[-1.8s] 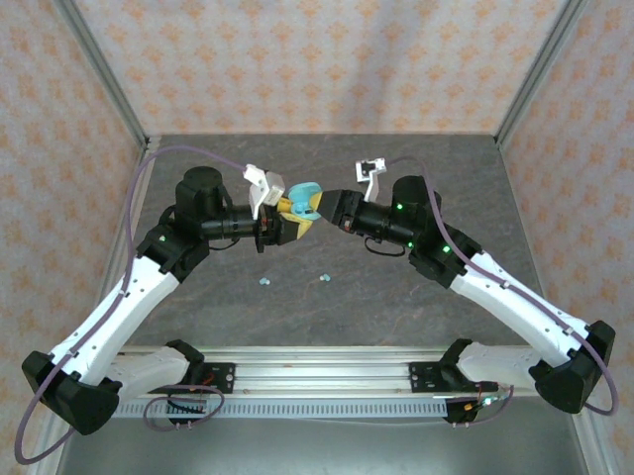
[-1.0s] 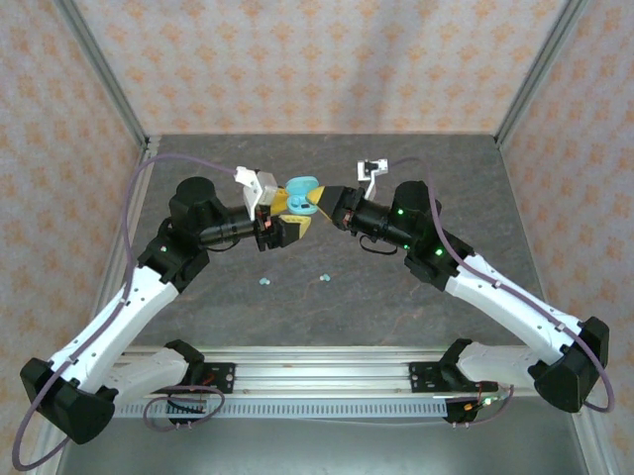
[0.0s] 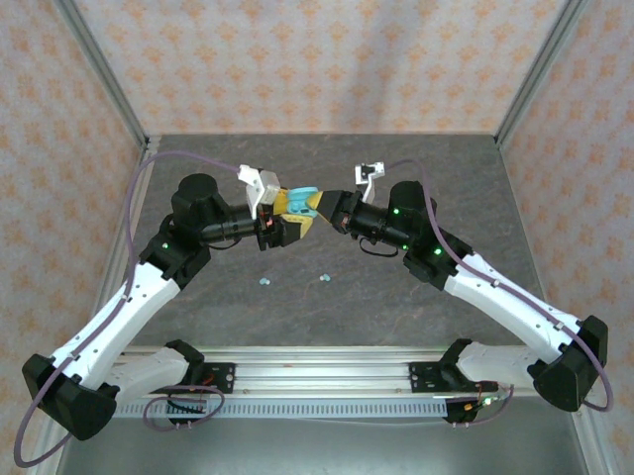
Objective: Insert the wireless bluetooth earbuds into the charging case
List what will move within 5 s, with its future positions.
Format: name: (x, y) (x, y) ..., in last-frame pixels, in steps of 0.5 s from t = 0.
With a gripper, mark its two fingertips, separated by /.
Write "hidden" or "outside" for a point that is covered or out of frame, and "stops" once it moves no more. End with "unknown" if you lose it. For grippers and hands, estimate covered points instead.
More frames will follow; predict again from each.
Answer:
light blue charging case: (302, 202) (304, 203) (305, 203) (306, 201) (304, 202) (294, 205) (280, 210) (274, 215) stops
robot's left gripper: (303, 200)/(311, 218) (302, 201)/(311, 219) (305, 206)/(311, 218) (308, 209)/(312, 219) (306, 208)/(310, 217) (294, 210)/(299, 221) (281, 217)/(287, 228) (276, 222)/(282, 232) stops
robot's right gripper: (310, 201)/(311, 202) (311, 202)/(312, 204) (313, 201)/(314, 203) (314, 191)/(321, 201) (333, 185)/(340, 195) (330, 212)/(341, 220) (276, 260)/(285, 262) (249, 266)/(261, 262) (253, 283)/(264, 275) (264, 285)/(271, 278) (272, 277)/(277, 273)

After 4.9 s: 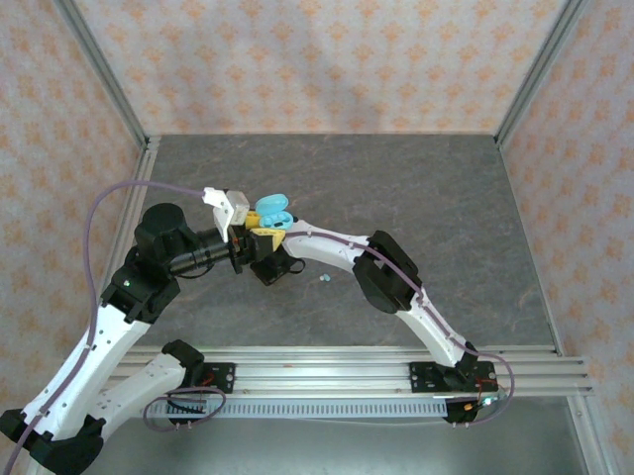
light blue charging case: (274, 213) (277, 212) (278, 211) (280, 210) (283, 209) (284, 209) (284, 209) (285, 208) (289, 206) (297, 204) (299, 205)
light blue earbud: hidden hidden hidden (371, 257) (371, 257) (372, 258) (372, 259) (377, 251) (380, 229) (360, 212) hidden
robot's left gripper: (275, 220)/(282, 230) (278, 219)/(284, 229) (279, 218)/(286, 228) (280, 218)/(287, 227) (283, 216)/(289, 225) (285, 216)/(292, 225) (286, 216)/(292, 225) (286, 216)/(292, 225) (290, 213)/(296, 222) (300, 212)/(305, 222) (302, 213)/(307, 223)
robot's right gripper: (269, 280)/(274, 276) (341, 252)/(347, 252) (365, 259)/(375, 262) (367, 249)/(380, 253) (369, 245)/(379, 247) (366, 254)/(376, 255) (369, 255)/(376, 256) (376, 250)/(381, 251) (387, 220)/(392, 221) (350, 204)/(354, 204) (303, 202)/(307, 202)

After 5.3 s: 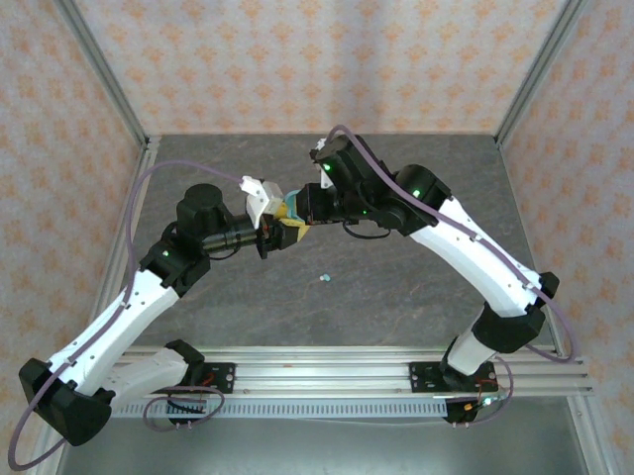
light blue charging case: (299, 206) (299, 206) hidden hidden (295, 206) (289, 209) (287, 212) stops
light blue earbud: hidden hidden hidden hidden (292, 214) (285, 217) (283, 221) stops
robot's left gripper: (301, 212)/(307, 222) (302, 213)/(307, 223) (301, 212)/(307, 222) (300, 211)/(306, 222) (296, 213)/(302, 223) (288, 214)/(295, 224) (286, 218)/(293, 228) stops
robot's right gripper: (300, 206)/(304, 205) (296, 208)/(301, 208) (290, 209)/(303, 208) (291, 206)/(306, 205) (361, 193)/(376, 195) (355, 243)/(366, 248) (330, 276)/(338, 279) (316, 278)/(322, 280) (331, 281)/(336, 281) (333, 281)/(336, 281) (325, 286)/(327, 286)

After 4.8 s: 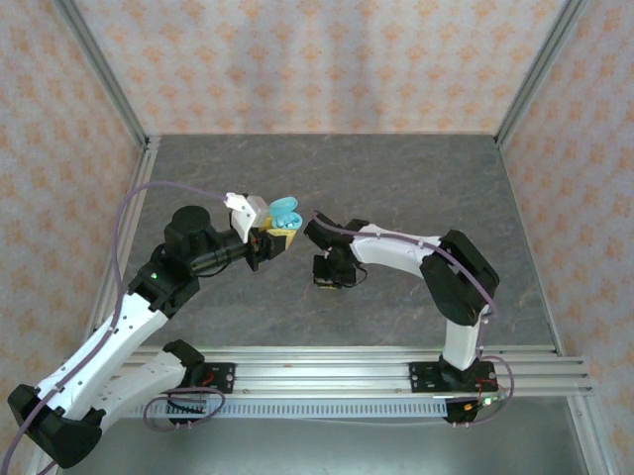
light blue charging case: (284, 214) (283, 213) (281, 213) (280, 213) (279, 213) (278, 214) (278, 214) (277, 215) (280, 214) (295, 210) (318, 211)
light blue earbud: (280, 222) (279, 221) (277, 221) (277, 221) (276, 221) (275, 222) (275, 222) (274, 223) (277, 222) (291, 218) (312, 218)
robot's left gripper: (285, 220)/(292, 230) (283, 220)/(290, 230) (282, 219)/(289, 229) (282, 219)/(289, 229) (281, 219)/(288, 229) (278, 220)/(286, 230) (278, 220)/(286, 230) (277, 221)/(285, 230) (279, 221)/(286, 231) (291, 216)/(297, 226) (320, 217)/(325, 228)
robot's right gripper: (325, 285)/(327, 285) (329, 284)/(331, 284) (329, 280)/(332, 281) (338, 261)/(340, 262) (318, 258)/(327, 257) (322, 268)/(331, 265) (320, 271)/(328, 269) (322, 272)/(329, 270) (336, 254)/(340, 253) (360, 214)/(363, 214) (360, 201)/(363, 201)

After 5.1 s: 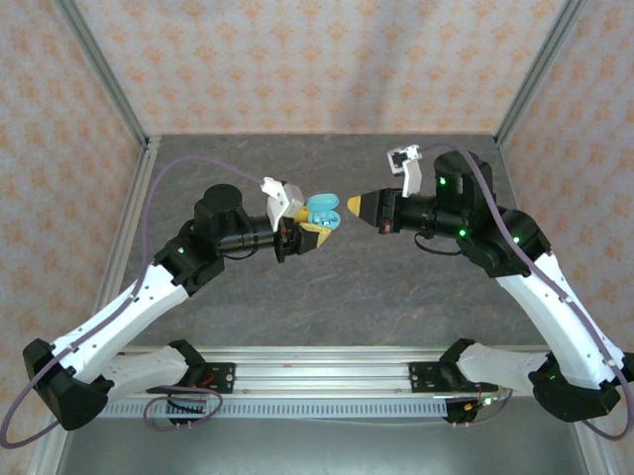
robot's right gripper: (353, 203)/(355, 203) (334, 207)/(335, 207) (333, 212)/(333, 212) (337, 213)/(337, 213) (334, 213)/(339, 212) (333, 213)/(342, 211) (339, 203)/(354, 203) (333, 193)/(344, 200) (337, 170)/(351, 178) (326, 181)/(340, 191) (329, 197)/(341, 208)

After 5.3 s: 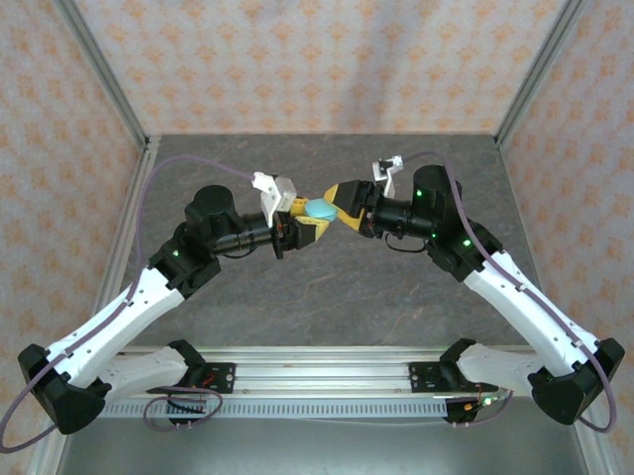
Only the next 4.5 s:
light blue charging case: (320, 210) (321, 205) (322, 201) (325, 219) (318, 257) (316, 265) stops
robot's left gripper: (320, 209)/(326, 220) (323, 206)/(329, 217) (315, 201)/(328, 224) (265, 199)/(290, 223) (245, 220)/(275, 235) (233, 221)/(265, 234) (226, 218)/(263, 229) (196, 218)/(236, 218) (180, 237)/(218, 233) (176, 233)/(213, 227)
robot's right gripper: (326, 197)/(335, 210) (321, 196)/(324, 204) (322, 190)/(324, 197) (329, 203)/(333, 209) (318, 254)/(324, 259) (310, 252)/(319, 258) (327, 251)/(345, 257) (406, 217)/(445, 225) (431, 229)/(468, 238) (441, 221)/(475, 233)

